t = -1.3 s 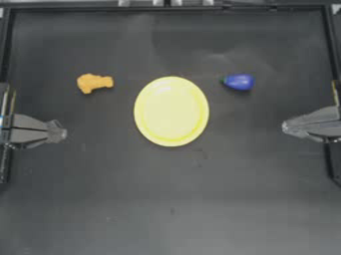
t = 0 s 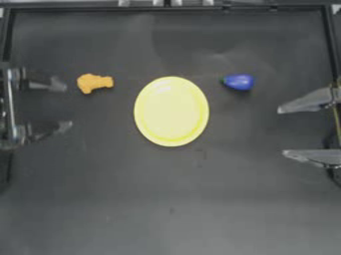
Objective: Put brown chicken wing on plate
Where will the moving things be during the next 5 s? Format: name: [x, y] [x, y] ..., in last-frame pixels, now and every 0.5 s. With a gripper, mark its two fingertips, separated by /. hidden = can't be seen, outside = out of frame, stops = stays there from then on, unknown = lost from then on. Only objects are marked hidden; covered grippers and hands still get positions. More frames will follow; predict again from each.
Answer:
brown chicken wing: [94, 83] [94, 83] [94, 83] [94, 83] [94, 83] [95, 80] [95, 77] [113, 84] [146, 101] [158, 105] [171, 109]
left gripper: [66, 88]/[72, 124] [72, 75]/[78, 109] [78, 62]/[85, 93] [89, 64]/[94, 94] [90, 67]/[95, 95] [91, 68]/[96, 91] [93, 69]/[96, 87] [111, 79]/[112, 93] [143, 96]/[143, 110] [156, 99]/[155, 114] [168, 103]/[167, 118]

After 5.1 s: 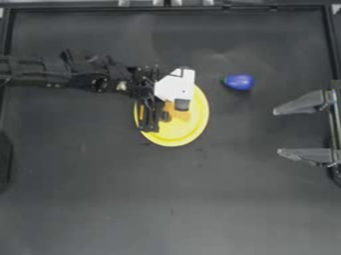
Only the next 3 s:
left gripper: [170, 104]/[169, 119] [171, 96]/[171, 114] [173, 89]/[173, 110] [174, 82]/[175, 105] [159, 84]/[160, 112] [143, 86]/[144, 119] [134, 87]/[135, 123]

